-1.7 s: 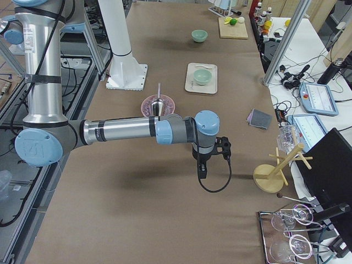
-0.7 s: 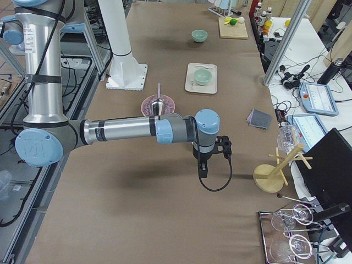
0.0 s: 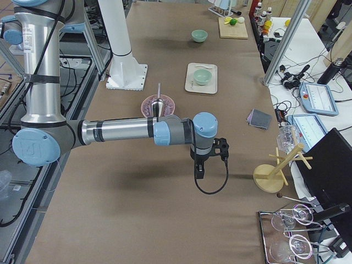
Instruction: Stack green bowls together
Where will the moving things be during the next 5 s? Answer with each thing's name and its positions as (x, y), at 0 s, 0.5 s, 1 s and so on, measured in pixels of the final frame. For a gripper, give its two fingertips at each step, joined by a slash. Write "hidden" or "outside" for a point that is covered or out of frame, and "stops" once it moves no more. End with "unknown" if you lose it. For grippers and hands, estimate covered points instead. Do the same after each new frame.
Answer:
light green bowl: hidden hidden hidden hidden hidden hidden (202, 141) (203, 141) (209, 128) (215, 113) (212, 90)
left black gripper (near arm): (200, 179)/(200, 175) (203, 178)/(203, 174) (206, 177)/(206, 174) (205, 176)/(205, 173) (205, 175)/(204, 172) (207, 164)/(206, 159) (207, 156)/(207, 150) (205, 155)/(205, 151) (209, 140)/(209, 137) (214, 123)/(214, 120) (210, 99)/(210, 97)

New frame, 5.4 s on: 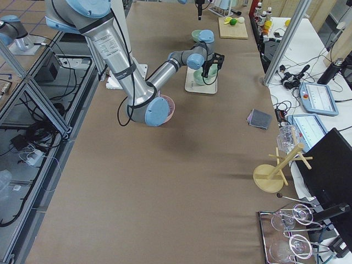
light green bowl: (200, 36) (200, 36) (200, 36) (200, 36) (200, 36) (200, 37) (201, 38) (206, 41) (207, 48) (205, 58) (203, 69)
left black gripper (near arm): (205, 78)/(206, 75) (203, 77)/(203, 75) (200, 77)/(201, 75) (200, 79)/(201, 75) (203, 80)/(205, 76) (205, 85)/(206, 81) (206, 90)/(207, 86) (209, 101)/(209, 96) (209, 115)/(210, 110) (209, 129)/(209, 124) (208, 144)/(208, 139)
right black gripper (far arm): (200, 20)/(200, 18) (200, 21)/(200, 18) (200, 21)/(200, 18) (201, 23)/(201, 20) (201, 30)/(201, 27) (201, 32)/(201, 30) (200, 35)/(200, 33) (204, 38)/(204, 36) (206, 45)/(206, 43) (203, 54)/(203, 53) (201, 64)/(201, 62)

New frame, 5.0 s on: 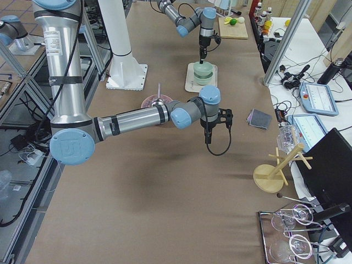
left black gripper (near arm): (208, 144)/(208, 139) (208, 144)/(208, 139) (210, 152)/(210, 147) (213, 161)/(213, 156) (216, 169)/(215, 165) (217, 173)/(216, 169) (218, 175)/(217, 172) (218, 176)/(219, 173) (219, 178)/(221, 175) (220, 177)/(223, 175) (221, 176)/(225, 175)
right black gripper (far arm): (201, 64)/(201, 62) (203, 65)/(203, 63) (202, 50)/(202, 48) (201, 32)/(201, 30) (200, 14)/(200, 12) outside outside outside outside outside outside

